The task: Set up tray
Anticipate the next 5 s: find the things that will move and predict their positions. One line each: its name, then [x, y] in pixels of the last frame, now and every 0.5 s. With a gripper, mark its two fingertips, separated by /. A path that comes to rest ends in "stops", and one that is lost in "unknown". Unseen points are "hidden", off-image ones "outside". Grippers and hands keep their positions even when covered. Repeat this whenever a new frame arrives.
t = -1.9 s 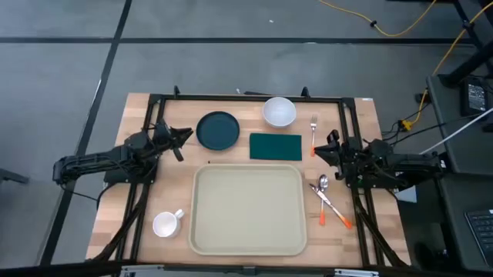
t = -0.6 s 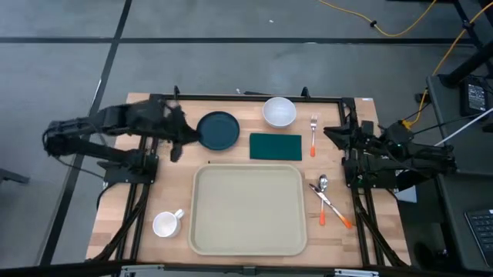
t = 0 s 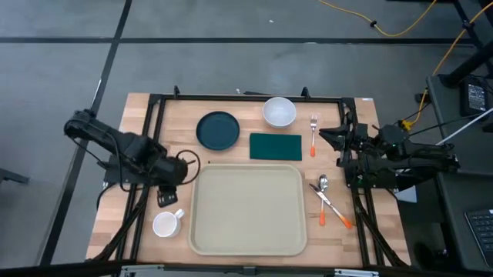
white cup: [167, 225] [167, 225] [167, 225] [167, 225] [172, 218] [197, 189] [207, 177] stops
robot's left gripper: [172, 188]/[173, 196] [160, 206]/[165, 217] [159, 211]/[165, 222] [163, 213]/[169, 222] [167, 215]/[167, 215] [190, 179]/[190, 179] [209, 168]/[209, 169] [210, 168]/[210, 168] [209, 169]/[210, 171] [212, 159]/[214, 167] [217, 128]/[220, 137]

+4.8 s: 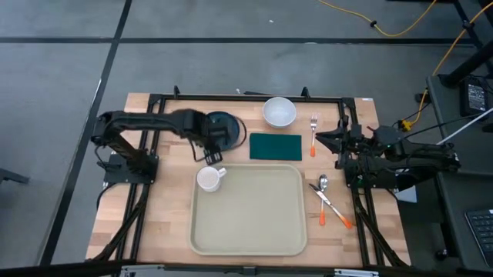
dark teal plate: [218, 131] [218, 131] [218, 131] [218, 131] [219, 128] [221, 123] [223, 117] [229, 149] [234, 180] [238, 206] [237, 210]
robot's left gripper: [212, 138]/[216, 147] [227, 128]/[229, 136] [234, 141]/[236, 149] [235, 139]/[237, 146] [234, 139]/[236, 147] [232, 140]/[232, 140] [231, 133]/[231, 133] [225, 144]/[225, 144] [238, 200]/[238, 200] [230, 231]/[230, 231] [228, 236]/[228, 236]
robot's right gripper: [315, 137]/[315, 134] [315, 136]/[315, 134] [314, 138]/[314, 135] [314, 138]/[314, 136] [314, 138]/[314, 136] [314, 138]/[314, 136] [314, 138]/[314, 136] [314, 135]/[315, 133] [313, 139]/[314, 136] [312, 145]/[312, 143] [312, 147]/[312, 145]

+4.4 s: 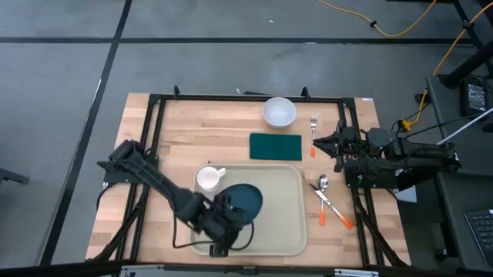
dark teal plate: [239, 205] [237, 209] [236, 213] [234, 216] stops
white bowl: [279, 112] [279, 112] [279, 112] [279, 112] [279, 112] [279, 112] [279, 112] [280, 112] [281, 112] [283, 112] [290, 109]
robot's left gripper: [234, 228]/[234, 228] [228, 236]/[228, 236] [230, 241]/[230, 241] [232, 242]/[232, 243] [232, 245]/[231, 253] [224, 228]/[225, 237] [234, 173]/[237, 182] [227, 151]/[231, 161] [227, 152]/[231, 161] [227, 151]/[231, 160] [227, 147]/[231, 156]
robot's right gripper: [312, 144]/[313, 141] [312, 147]/[312, 144] [312, 147]/[312, 145] [312, 148]/[312, 146] [312, 149]/[312, 146] [308, 145]/[308, 143] [286, 125]/[291, 112] [273, 131]/[278, 120] [275, 128]/[278, 121] [276, 126]/[277, 126] [284, 126]/[284, 126]

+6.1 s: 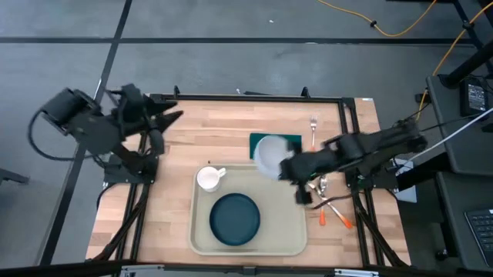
white bowl: [275, 157] [240, 187] [236, 209] [236, 212] [236, 215] stops
robot's left gripper: [177, 103]/[182, 111] [165, 94]/[170, 102] [160, 93]/[163, 101] [164, 95]/[168, 104] [164, 94]/[167, 103] [165, 96]/[169, 104] [167, 97]/[171, 106] [164, 95]/[168, 104] [157, 94]/[160, 103] [157, 89]/[160, 97] [158, 85]/[163, 94]
robot's right gripper: [278, 181]/[278, 181] [244, 209]/[244, 209] [242, 231]/[242, 230] [241, 232]/[241, 232] [241, 235]/[241, 234] [241, 239]/[240, 236] [243, 239]/[241, 233] [246, 193]/[247, 179] [275, 124]/[282, 112] [291, 114]/[297, 104] [298, 126]/[305, 120]

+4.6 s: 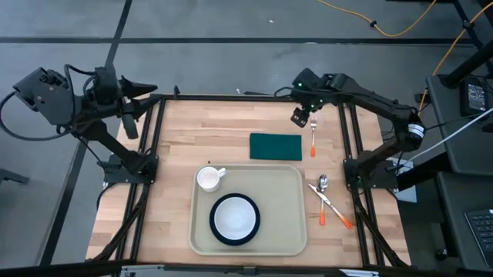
folded green napkin: [276, 147] [276, 147] [276, 147] [276, 147] [275, 147] [273, 147] [273, 144] [281, 131] [285, 129] [287, 136] [278, 157]
robot's left gripper: [157, 88]/[161, 96] [158, 85]/[163, 94] [157, 86]/[161, 95] [156, 85]/[160, 94] [155, 83]/[159, 92] [154, 81]/[158, 90] [155, 83]/[159, 93] [156, 85]/[160, 95] [158, 92]/[161, 102] [157, 95]/[159, 106] [152, 91]/[154, 102]
robot's right gripper: [296, 115]/[302, 106] [300, 128]/[307, 122] [297, 133]/[306, 128] [295, 141]/[304, 136] [294, 142]/[300, 138] [296, 141]/[296, 141] [294, 138]/[294, 138] [295, 125]/[295, 125] [288, 128]/[288, 128] [292, 132]/[292, 132] [281, 152]/[281, 152]

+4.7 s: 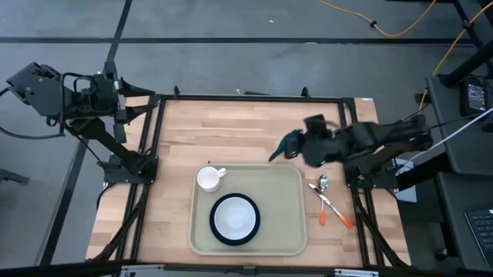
folded green napkin: [286, 145] [273, 165] [277, 180] [280, 195] [279, 205] [277, 208] [278, 211] stops
robot's left gripper: [155, 94]/[157, 105] [150, 91]/[152, 102] [147, 88]/[148, 98] [147, 87]/[148, 98] [148, 88]/[150, 99] [149, 89]/[150, 100] [152, 92]/[154, 103] [153, 94]/[155, 104] [154, 95]/[155, 106] stops
robot's right gripper: [289, 138]/[289, 138] [278, 160]/[278, 160] [280, 181]/[280, 181] [282, 207]/[282, 207] [280, 221]/[280, 221] [281, 230]/[281, 230] [285, 233]/[285, 233] [284, 234]/[287, 233] [281, 237]/[289, 235] [289, 233]/[301, 230] [278, 187]/[288, 182]

